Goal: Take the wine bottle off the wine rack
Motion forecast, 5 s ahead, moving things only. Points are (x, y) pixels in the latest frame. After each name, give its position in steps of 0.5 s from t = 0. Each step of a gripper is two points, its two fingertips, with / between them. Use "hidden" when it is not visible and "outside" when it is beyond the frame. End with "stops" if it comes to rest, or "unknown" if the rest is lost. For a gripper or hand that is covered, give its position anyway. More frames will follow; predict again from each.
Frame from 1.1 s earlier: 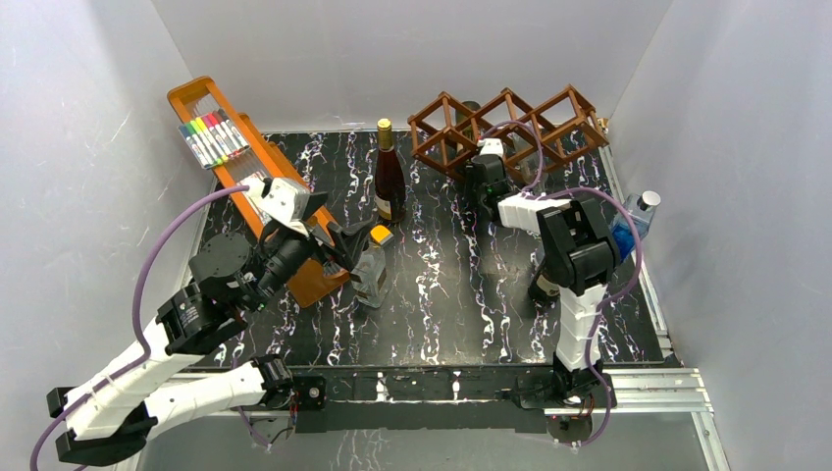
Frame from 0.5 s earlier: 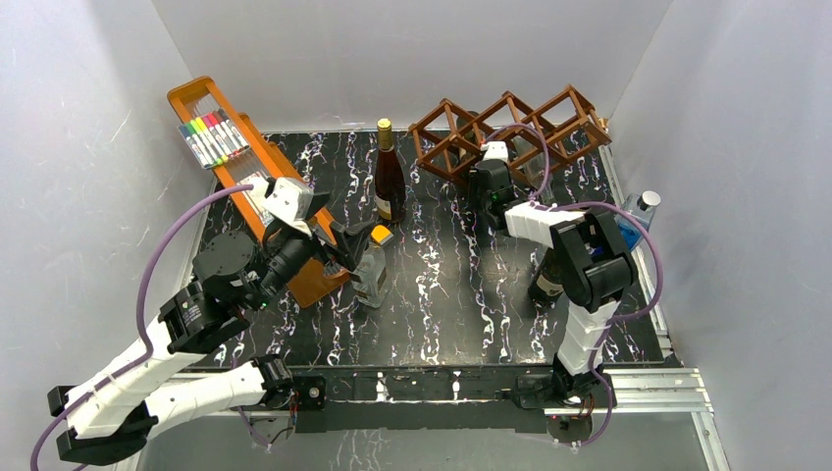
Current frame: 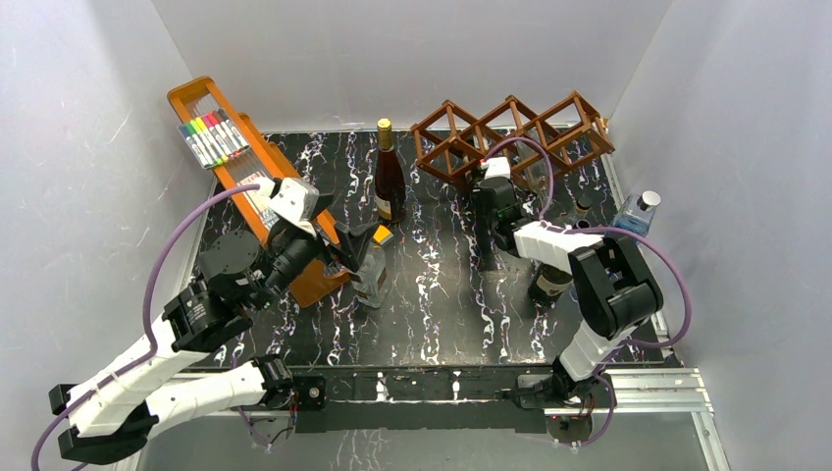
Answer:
dark green wine bottle: (482, 198) (482, 204) (479, 210) (476, 216) (472, 231) (468, 247) (465, 252) (465, 254) (463, 253) (458, 250) (453, 249)
robot's left gripper: (336, 195)/(379, 221) (342, 196)/(384, 222) (355, 196)/(396, 224) (388, 188)/(426, 223) (444, 214)/(459, 264) (467, 236)/(470, 284) (488, 245)/(486, 292) (474, 241)/(476, 285) (470, 242)/(476, 277) (463, 229)/(480, 260) (451, 226)/(473, 253)
robot's right gripper: (483, 210)/(494, 208) (486, 223)/(498, 223) (490, 240)/(502, 240) (490, 248)/(503, 248) (487, 251)/(499, 249) (486, 273)/(498, 271) (485, 279)/(496, 277) (485, 281)/(496, 278) (477, 269)/(500, 264) (475, 221)/(507, 220) (474, 194)/(502, 193)

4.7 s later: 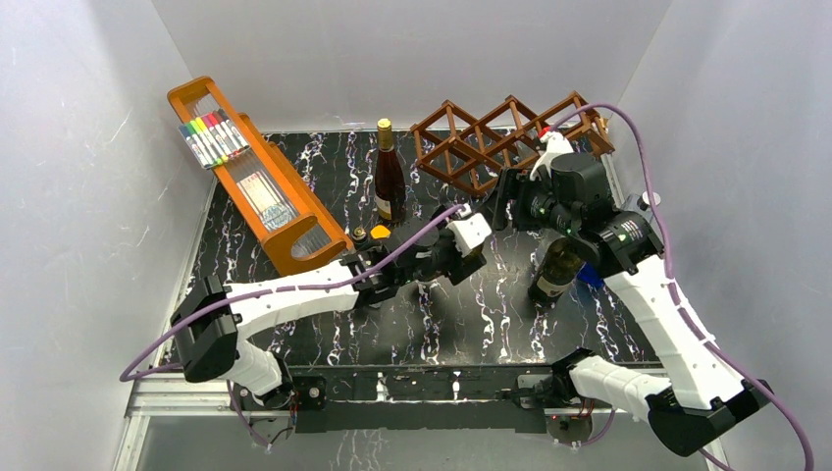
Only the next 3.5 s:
dark green wine bottle: (456, 248) (452, 250) (452, 256) (456, 265) stops
robot's left gripper: (461, 226)/(480, 256) (450, 227)/(473, 253) (460, 230)/(482, 257) (457, 237)/(479, 259) (458, 243)/(479, 266) (456, 238)/(481, 268) (452, 187)/(481, 226) (311, 83)/(364, 103)
robot's right gripper: (476, 210)/(509, 209) (472, 193)/(499, 193) (478, 202)/(508, 197) (500, 207)/(535, 201) (504, 204)/(541, 198) (507, 200)/(546, 193) (523, 184)/(568, 177) (549, 139)/(602, 136)

